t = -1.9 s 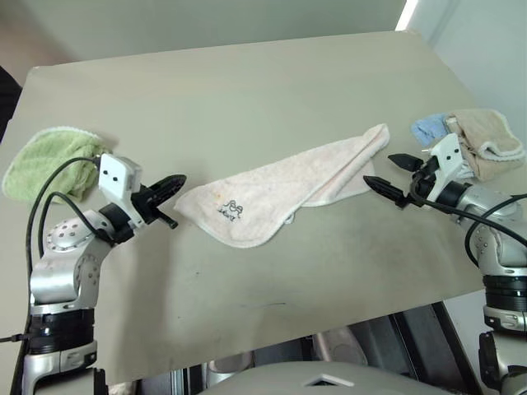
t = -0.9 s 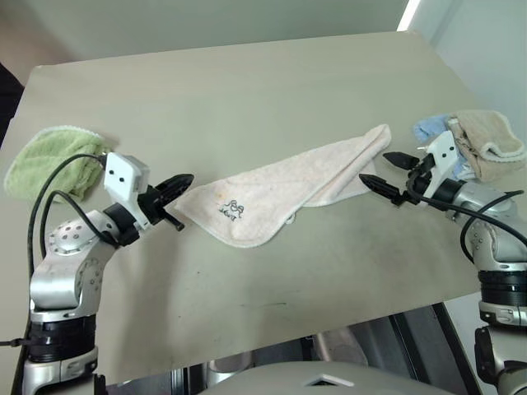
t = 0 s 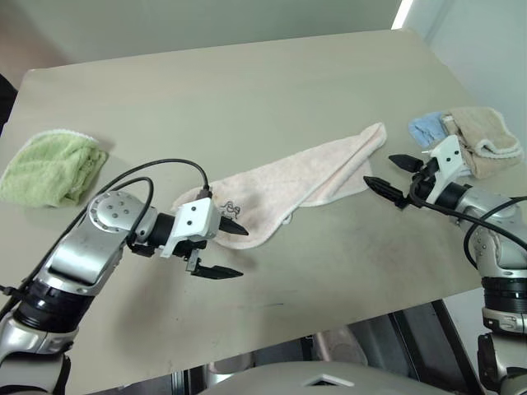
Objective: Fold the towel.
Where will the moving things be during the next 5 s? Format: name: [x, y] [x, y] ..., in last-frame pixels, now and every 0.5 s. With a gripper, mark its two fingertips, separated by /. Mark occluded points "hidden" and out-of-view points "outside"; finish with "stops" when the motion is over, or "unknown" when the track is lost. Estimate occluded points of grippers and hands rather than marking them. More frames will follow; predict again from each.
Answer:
pale pink towel: [280, 188] [280, 188] [280, 188] [284, 184] [280, 185] [275, 186] [267, 189] [265, 189] [264, 189] [267, 187] [280, 175]
left gripper: [249, 235]/[244, 274] [266, 226]/[262, 262] [265, 235]/[264, 243] [223, 229]/[227, 236] [198, 224]/[203, 231] [191, 228]/[196, 235] [187, 244]/[192, 250] [184, 250]/[190, 257] [185, 250]/[191, 256] [186, 246]/[191, 252] [189, 225]/[194, 232]
right gripper: [388, 156]/[363, 177] [394, 162]/[368, 182] [394, 160]/[368, 180] [404, 140]/[376, 164] [394, 121]/[372, 153] [376, 113]/[363, 151] [363, 104]/[349, 141] [345, 120]/[334, 129] [342, 132]/[331, 142] [344, 132]/[338, 137] [362, 110]/[360, 113]

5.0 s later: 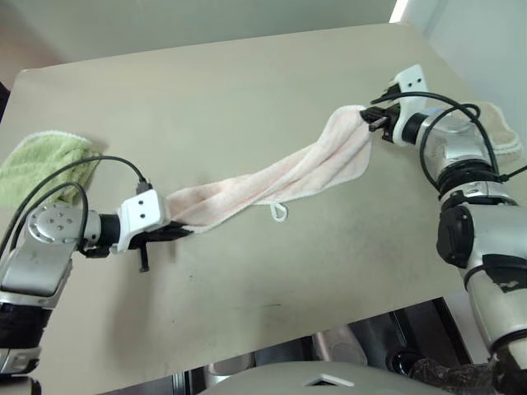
pale pink towel: [280, 175] [278, 92] [287, 138] [284, 166] [286, 169] [287, 170] [287, 169] [289, 164] [290, 91] [295, 137] [295, 187]
left gripper: [189, 225]/[194, 232] [151, 63]/[156, 65] [167, 114]/[171, 117] [189, 146]/[195, 151] [193, 170]/[199, 174] [194, 177]/[199, 181] [194, 178]/[199, 183] [185, 159]/[190, 162] [156, 50]/[161, 52] [168, 99]/[173, 102] [184, 156]/[191, 160]
right gripper: [362, 110]/[360, 113] [418, 41]/[415, 44] [401, 105]/[397, 108] [380, 150]/[363, 169] [387, 129]/[370, 146] [375, 143]/[358, 163] [368, 151]/[361, 157] [377, 137]/[373, 140] [428, 35]/[424, 38] [422, 100]/[418, 102] [400, 156]/[396, 159]

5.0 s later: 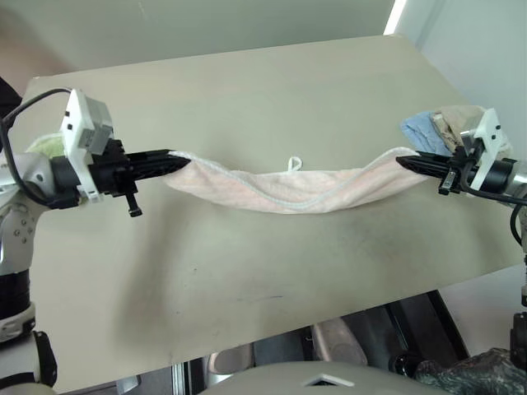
pale pink towel: [295, 187] [284, 76] [273, 145] [277, 162] [280, 178] [282, 192] [284, 188] [262, 100] [254, 110] [265, 173] [268, 193]
left gripper: [184, 156]/[191, 160] [132, 5]/[137, 7] [162, 105]/[167, 109] [168, 125]/[173, 128] [173, 144]/[179, 147] [178, 160]/[184, 163] [176, 153]/[182, 156] [124, 50]/[131, 52] [132, 77]/[137, 80] [160, 172]/[166, 176] [164, 198]/[170, 202]
right gripper: [400, 156]/[396, 159] [433, 29]/[429, 31] [385, 145]/[380, 147] [384, 161]/[379, 168] [383, 177]/[378, 188] [381, 192]/[375, 208] [385, 173]/[380, 178] [412, 83]/[408, 86] [402, 112]/[398, 115] [386, 184]/[381, 189] [376, 219]/[371, 225]

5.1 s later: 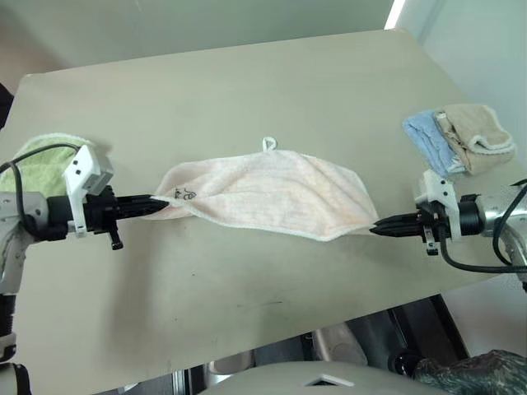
pale pink towel: [268, 194] [245, 189] [243, 107] [240, 101] [251, 189] [250, 195] [249, 190] [247, 184] [242, 183] [237, 180] [232, 179]
left gripper: [163, 199]/[170, 203] [109, 160]/[115, 164] [93, 55]/[100, 58] [95, 82]/[101, 86] [124, 187]/[129, 191] [134, 198]/[142, 204] [138, 181]/[150, 192] [142, 164]/[157, 179] [125, 164]/[150, 180] [107, 167]/[136, 178] [91, 165]/[124, 170]
right gripper: [374, 224]/[369, 230] [385, 203]/[380, 207] [403, 71]/[399, 74] [394, 99]/[390, 102] [387, 188]/[383, 194] [379, 183]/[374, 190] [370, 165]/[365, 176] [361, 148]/[355, 161] [365, 150]/[357, 161] [369, 156]/[362, 157] [371, 169]/[359, 152]

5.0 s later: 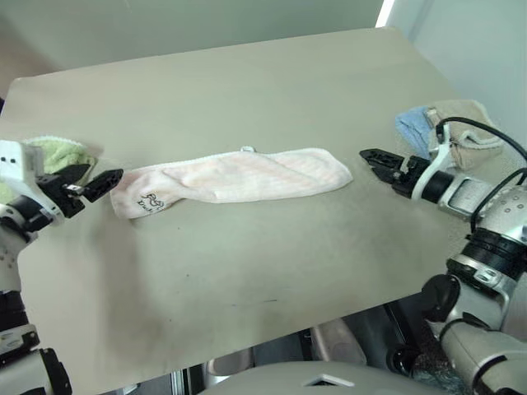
pale pink towel: [232, 179] [232, 179] [232, 179] [231, 179] [246, 181] [276, 177] [260, 180] stops
left gripper: [91, 165]/[124, 170] [106, 147]/[139, 158] [127, 148]/[156, 160] [136, 147]/[165, 161] [136, 148]/[165, 161] [150, 147]/[178, 161] [162, 149]/[189, 163] [168, 152]/[195, 165] [175, 154]/[200, 167] [184, 166]/[208, 181] [193, 199]/[217, 212]
right gripper: [371, 169]/[359, 152] [353, 183]/[343, 161] [346, 187]/[336, 165] [338, 174]/[333, 160] [368, 171]/[364, 165] [386, 153]/[383, 148] [316, 159]/[313, 158] [296, 166]/[288, 178] [304, 151]/[290, 173] [307, 152]/[302, 156] [311, 158]/[308, 160]

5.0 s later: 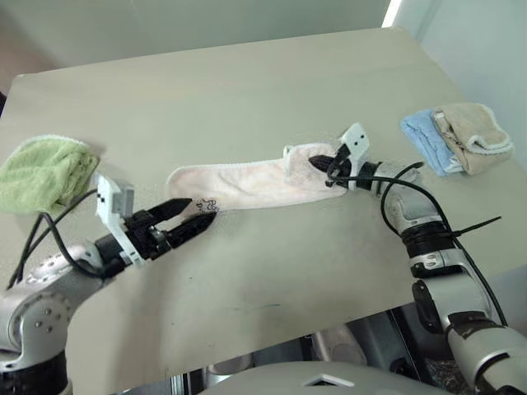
pale pink towel: [258, 181] [258, 181] [262, 181] [262, 181] [262, 174] [263, 162] [287, 172] [295, 175] stops
left gripper: [193, 199]/[217, 212] [207, 222]/[211, 217] [206, 211]/[214, 184] [208, 200]/[211, 188] [220, 172]/[222, 168] [241, 130]/[245, 132] [309, 155]/[317, 164] [305, 152]/[325, 174] [267, 123]/[275, 128] [282, 188]/[286, 191] [258, 143]/[262, 144]
right gripper: [311, 158]/[308, 160] [306, 104]/[302, 107] [304, 104]/[300, 107] [309, 103]/[305, 106] [319, 100]/[315, 102] [331, 96]/[328, 99] [354, 87]/[351, 90] [368, 91]/[365, 94] [323, 128]/[319, 131] [294, 186]/[291, 188] [316, 152]/[312, 155]

